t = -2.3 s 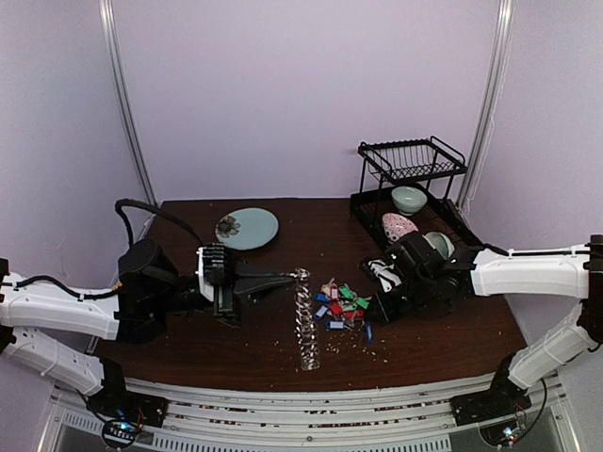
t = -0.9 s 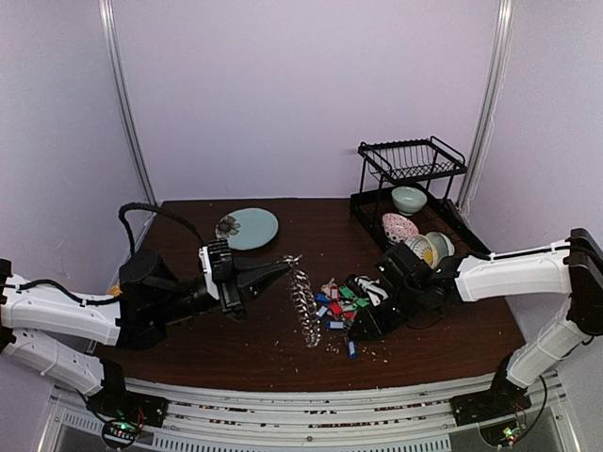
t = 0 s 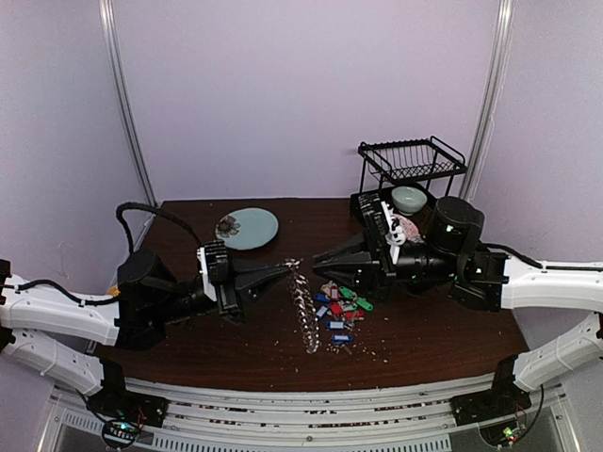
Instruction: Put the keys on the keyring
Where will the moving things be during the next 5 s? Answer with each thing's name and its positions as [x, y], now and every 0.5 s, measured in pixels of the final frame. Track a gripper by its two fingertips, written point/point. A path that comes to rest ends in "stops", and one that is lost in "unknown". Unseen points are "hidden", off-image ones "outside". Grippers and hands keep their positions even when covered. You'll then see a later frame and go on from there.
right gripper: [313, 258]/[313, 270] [300, 261]/[302, 270] [299, 260]/[300, 266] [297, 260]/[298, 264] [300, 262]/[301, 270] [303, 264]/[304, 276] [306, 266]/[306, 281] [300, 265]/[300, 275] [295, 264]/[296, 269] [295, 265]/[296, 270] [300, 271]/[300, 276]

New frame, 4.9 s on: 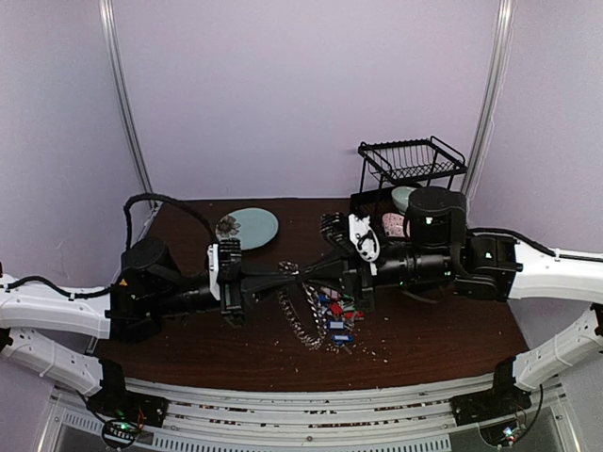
large keyring with many small rings: [301, 307] [306, 302] [306, 307] [305, 312] [300, 306] [293, 306] [288, 302] [284, 301] [284, 301] [283, 301] [290, 308]
key with blue tag: [337, 325] [337, 325] [337, 325] [337, 325] [337, 325] [337, 325] [337, 325] [337, 325] [336, 326] [344, 317] [319, 319]
left gripper: [297, 275]/[297, 279] [303, 272]/[303, 283] [305, 274]/[305, 281] [307, 275]/[307, 279] [298, 273]/[298, 277] [291, 273]/[291, 277] [285, 272]/[285, 276] [285, 273]/[285, 277] [285, 273]/[285, 277] [283, 273]/[283, 277] [293, 280]/[293, 284]
right gripper: [298, 272]/[299, 277] [307, 269]/[308, 272] [308, 271]/[309, 275] [309, 273]/[310, 278] [338, 263]/[339, 279] [347, 311]/[356, 322] [342, 327]/[352, 336] [340, 326]/[347, 332] [343, 328]/[347, 332] [342, 309]/[346, 312] [319, 303]/[320, 306]

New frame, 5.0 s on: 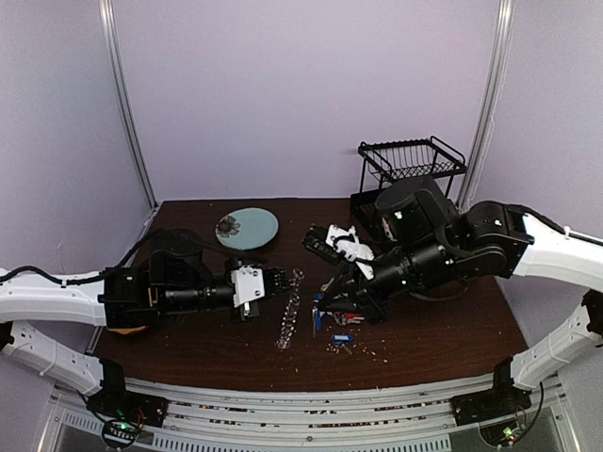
key with blue tag: [317, 319] [312, 301] [306, 299] [305, 298] [304, 299] [301, 307] [302, 311] [302, 312] [305, 319] [343, 357] [356, 372]
right gripper: [317, 302]/[318, 306] [307, 286]/[308, 290] [306, 284]/[307, 287] [305, 283]/[306, 286] [304, 283]/[305, 287] [300, 291]/[301, 294] [300, 294]/[301, 297] [300, 295]/[301, 299] [303, 303]/[305, 307] [339, 348]/[343, 351] [342, 347]/[352, 354]

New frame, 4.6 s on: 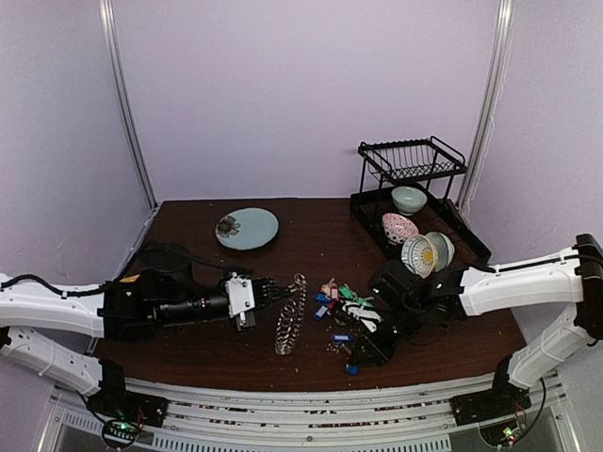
left gripper: [293, 288]/[293, 292] [292, 286]/[292, 290] [291, 286]/[291, 290] [290, 286]/[290, 290] [289, 285]/[289, 288] [288, 282]/[288, 285] [286, 274]/[287, 284] [287, 266]/[288, 285] [294, 276]/[296, 289] [290, 280]/[290, 284] [284, 280]/[284, 283]
right gripper: [350, 361]/[353, 363] [336, 331]/[345, 343] [311, 273]/[311, 299] [293, 278]/[294, 293] [291, 283]/[292, 287] [291, 281]/[292, 285] [293, 279]/[294, 283] [296, 279]/[297, 282] [297, 278]/[298, 282] [316, 271]/[313, 282] [344, 260]/[336, 282]

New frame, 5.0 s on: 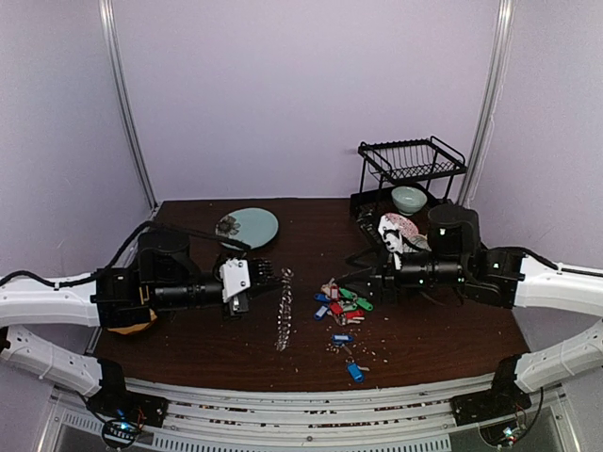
large keyring with many small rings: [285, 310] [287, 311] [286, 313] [285, 312] [285, 312] [284, 310] [284, 309] [284, 309] [284, 308] [282, 315] [278, 321]
key with blue tag: [356, 372] [356, 372] [356, 372] [356, 372] [356, 372] [327, 331] [306, 307] [291, 293] [292, 294] [290, 300] [288, 306]
left gripper: [284, 280]/[284, 283] [285, 279]/[285, 283] [285, 279]/[285, 283] [285, 278]/[285, 282] [285, 278]/[285, 282] [285, 277]/[285, 281] [284, 276]/[284, 280] [284, 276]/[284, 280] [282, 276]/[282, 280] [278, 283]/[278, 287] [276, 289]/[276, 293]
right gripper: [345, 260]/[336, 282] [355, 322]/[365, 332] [349, 347]/[358, 355] [348, 355]/[355, 360] [348, 359]/[353, 363] [319, 313]/[322, 317] [301, 288]/[302, 291] [288, 273]/[289, 277] [286, 274]/[287, 278] [285, 281]/[286, 285] [286, 288]/[287, 292]

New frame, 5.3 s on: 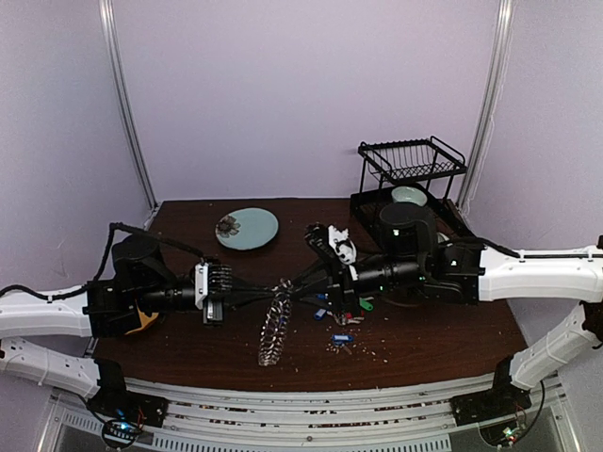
large keyring with many small rings: [275, 323] [277, 324] [278, 324] [284, 320] [303, 311] [297, 315] [295, 317] [293, 314] [292, 314] [287, 313] [279, 310]
key with blue tag: [287, 307] [285, 308] [284, 309] [288, 305] [306, 299] [304, 301] [303, 301] [302, 300] [301, 300] [297, 299] [292, 299]
left gripper: [276, 291]/[276, 295] [275, 290]/[275, 294] [276, 289]/[276, 293] [280, 283]/[280, 289] [290, 272]/[291, 289] [292, 273]/[292, 289] [292, 279]/[292, 283] [294, 270]/[292, 284] [291, 278]/[291, 283] [287, 279]/[287, 283] [281, 281]/[281, 284]
right gripper: [286, 289]/[288, 295] [280, 288]/[283, 296] [278, 285]/[281, 294] [284, 282]/[286, 288] [298, 277]/[300, 282] [295, 279]/[298, 283] [294, 280]/[297, 283] [294, 278]/[297, 281] [293, 277]/[296, 281] [296, 274]/[298, 283] [301, 271]/[301, 286]

